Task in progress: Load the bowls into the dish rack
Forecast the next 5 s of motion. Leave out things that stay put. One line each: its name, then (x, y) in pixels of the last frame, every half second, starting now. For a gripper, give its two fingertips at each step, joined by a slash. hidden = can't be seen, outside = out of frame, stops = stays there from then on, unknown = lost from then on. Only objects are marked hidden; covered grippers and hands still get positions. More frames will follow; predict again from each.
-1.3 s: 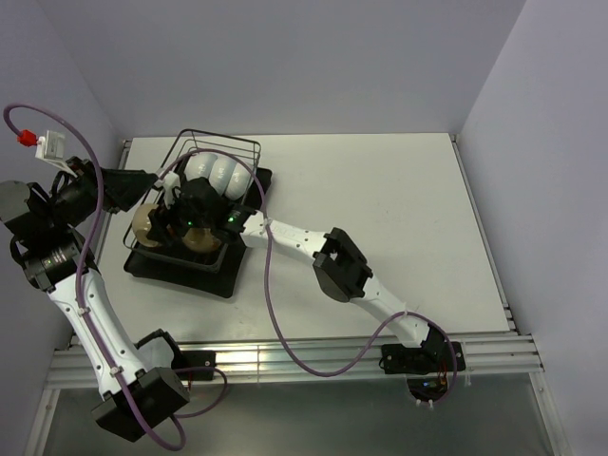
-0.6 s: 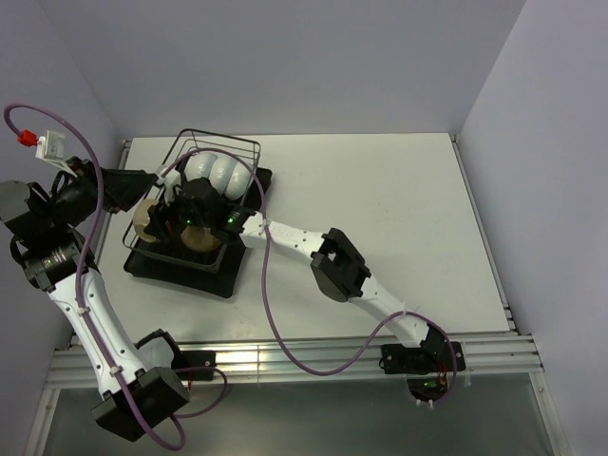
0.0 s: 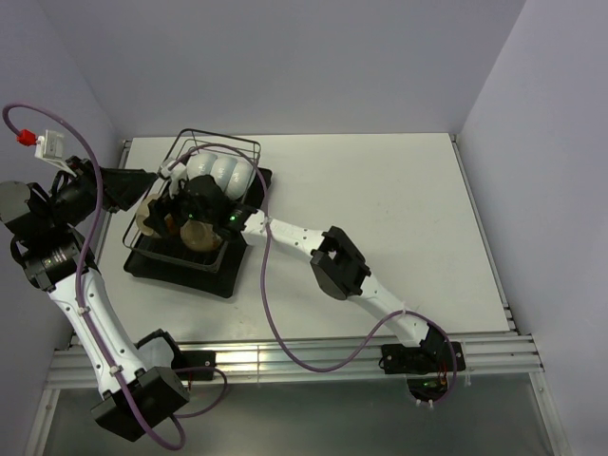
tan bowl with orange floral pattern: (155, 217) (157, 234) (158, 233) (158, 232) (158, 232) (158, 232) (158, 232) hidden hidden hidden hidden
robot's left gripper: (143, 171)/(154, 173) (142, 170)/(154, 172) (143, 172)/(154, 173) (137, 171)/(151, 171) (120, 213)/(134, 215) (133, 242)/(145, 246) (155, 232)/(171, 238) (158, 229)/(173, 234) (160, 230)/(175, 236) (176, 244)/(190, 250) (175, 226)/(193, 234)
robot's right gripper: (146, 221)/(166, 200) (155, 210)/(177, 191) (157, 211)/(178, 189) (168, 211)/(188, 189) (176, 200)/(196, 178) (202, 172)/(223, 157) (237, 174)/(258, 163) (241, 183)/(262, 172) (243, 186)/(263, 175) stops

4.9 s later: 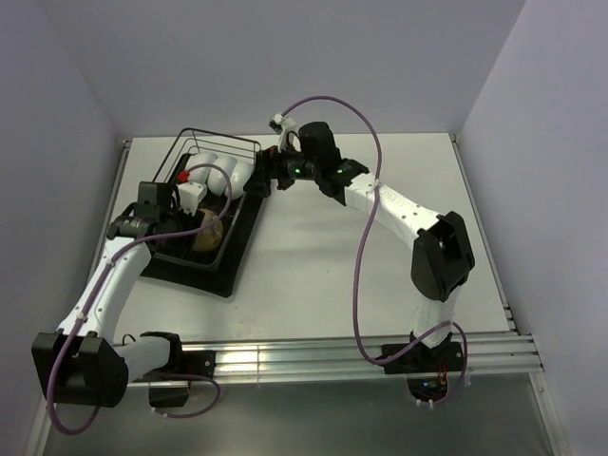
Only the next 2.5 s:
robot's left gripper: (176, 234)/(194, 241) (167, 214)/(188, 222) (142, 230)/(165, 233) (159, 229)/(179, 232) (153, 216)/(180, 221) (186, 175)/(218, 189)
robot's right gripper: (245, 187)/(265, 175) (246, 188)/(267, 175) (251, 191)/(271, 178) (256, 192)/(276, 179) (256, 193)/(277, 179) (294, 184)/(316, 172)

